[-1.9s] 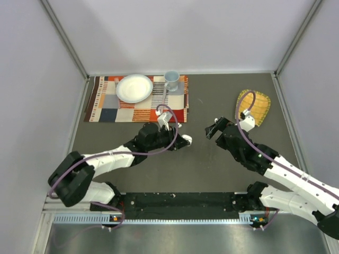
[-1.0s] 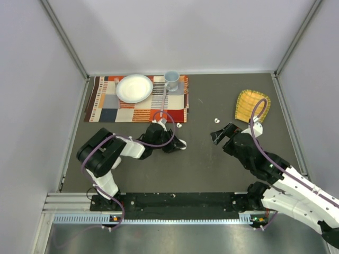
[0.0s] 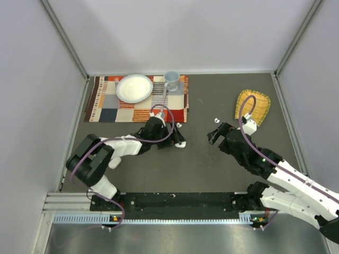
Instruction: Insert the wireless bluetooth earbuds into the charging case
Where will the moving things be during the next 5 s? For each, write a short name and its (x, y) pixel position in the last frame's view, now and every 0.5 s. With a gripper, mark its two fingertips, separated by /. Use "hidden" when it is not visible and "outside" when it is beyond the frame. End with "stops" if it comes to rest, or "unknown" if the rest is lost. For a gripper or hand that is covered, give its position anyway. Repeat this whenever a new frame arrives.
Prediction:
oval white charging case: (115, 162) (115, 162) (115, 162) (115, 162) (118, 162) (121, 162) (120, 162) (130, 154) (149, 153) (174, 161) hidden
robot's left gripper: (172, 144)/(184, 139) (147, 135)/(163, 132) (110, 148)/(127, 142) (110, 160)/(127, 153) (113, 163)/(129, 155) (118, 170)/(131, 161) (116, 163)/(122, 158) (126, 156)/(131, 152) (145, 144)/(151, 143) (173, 156)/(178, 160) (189, 164)/(193, 170)
robot's right gripper: (209, 134)/(225, 142) (209, 134)/(225, 141) (207, 134)/(223, 141) (208, 134)/(224, 141) (208, 135)/(224, 141) (210, 134)/(226, 141) (211, 135)/(227, 141) (209, 137)/(224, 143) (202, 144)/(218, 149) (202, 142)/(217, 149) (215, 143)/(228, 152)

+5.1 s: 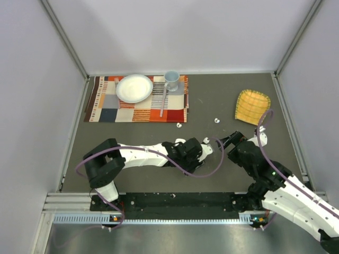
oval white charging case: hidden (187, 165) (187, 165) (187, 165) (187, 165) (187, 165) (186, 164) (184, 163) (188, 147) (192, 131) (188, 134)
robot's left gripper: (189, 165)/(192, 171) (183, 155)/(189, 164) (163, 135)/(170, 138) (148, 143)/(154, 142) (137, 147)/(154, 145) (131, 145)/(148, 144) (133, 151)/(149, 147) (131, 151)/(148, 149) (133, 151)/(150, 149) (139, 146)/(155, 147) (145, 145)/(159, 149)
robot's right gripper: (218, 141)/(230, 151) (220, 139)/(233, 150) (216, 141)/(232, 149) (200, 148)/(217, 153) (189, 149)/(204, 161) (188, 149)/(198, 163) (185, 157)/(193, 167) (185, 159)/(188, 164) (189, 146)/(192, 150) (198, 122)/(200, 125) (191, 129)/(193, 133)

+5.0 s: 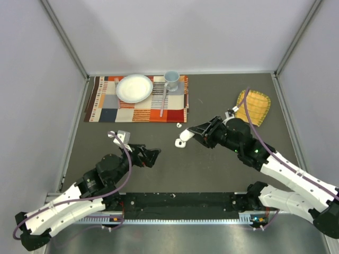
oval white charging case: (187, 135) (181, 140) (176, 138) (178, 133) (180, 129) (181, 129) (181, 130) (181, 130) (180, 131) (178, 138) (178, 141)
robot's left gripper: (145, 145)/(160, 149) (149, 145)/(163, 152) (157, 146)/(168, 155) (150, 142)/(161, 151) (157, 134)/(170, 147) (167, 129)/(179, 143) (175, 129)/(182, 136) (178, 128)/(185, 134) (180, 128)/(183, 132) (177, 136)/(180, 141) (178, 139)/(181, 144)
robot's right gripper: (190, 130)/(192, 134) (182, 135)/(185, 139) (178, 132)/(180, 136) (177, 129)/(178, 131) (184, 123)/(184, 126) (185, 123)/(185, 128) (184, 125)/(184, 129) (183, 127)/(184, 131) (184, 126)/(184, 131) (181, 128)/(184, 138) (178, 135)/(181, 143)

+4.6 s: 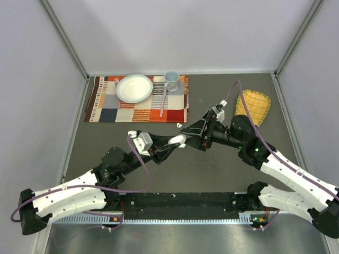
robot's left gripper: (176, 137)/(179, 142) (178, 138)/(181, 143) (176, 135)/(180, 142) (171, 133)/(179, 144) (174, 134)/(178, 139) (176, 136)/(178, 138) (178, 136)/(180, 140) (177, 133)/(183, 141) (178, 134)/(183, 141) (181, 135)/(185, 141) (182, 132)/(187, 140)

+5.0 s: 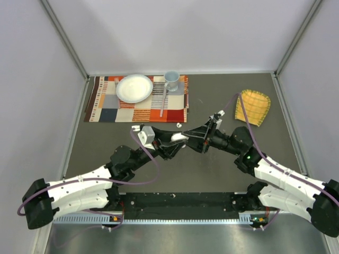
oval white charging case: (180, 138) (180, 138) (180, 138) (180, 138) (179, 139) (176, 141) (173, 145) (170, 148) (170, 149) (169, 151) (167, 148)
robot's left gripper: (182, 132)/(187, 139) (183, 133)/(188, 141) (183, 133)/(188, 140) (182, 135)/(185, 140) (182, 136)/(185, 141) (177, 140)/(180, 144) (175, 145)/(177, 150) (175, 145)/(177, 150) (176, 149)/(178, 154) (173, 150)/(175, 155) (172, 147)/(174, 152)
robot's right gripper: (182, 134)/(181, 139) (182, 134)/(181, 139) (182, 134)/(181, 140) (182, 134)/(181, 140) (182, 135)/(181, 140) (184, 129)/(188, 134) (178, 146)/(187, 143) (177, 148)/(187, 143) (177, 138)/(188, 136) (190, 125)/(202, 126) (190, 131)/(202, 132)

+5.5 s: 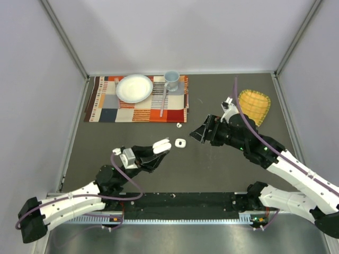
robot's right gripper: (191, 133)/(202, 135) (198, 126)/(210, 130) (214, 122)/(225, 129) (215, 122)/(223, 127) (214, 118)/(220, 124) (213, 121)/(219, 126) (215, 119)/(219, 123) (216, 121)/(219, 124) (217, 121)/(219, 123) (217, 121)/(218, 121) (218, 130)/(218, 130)

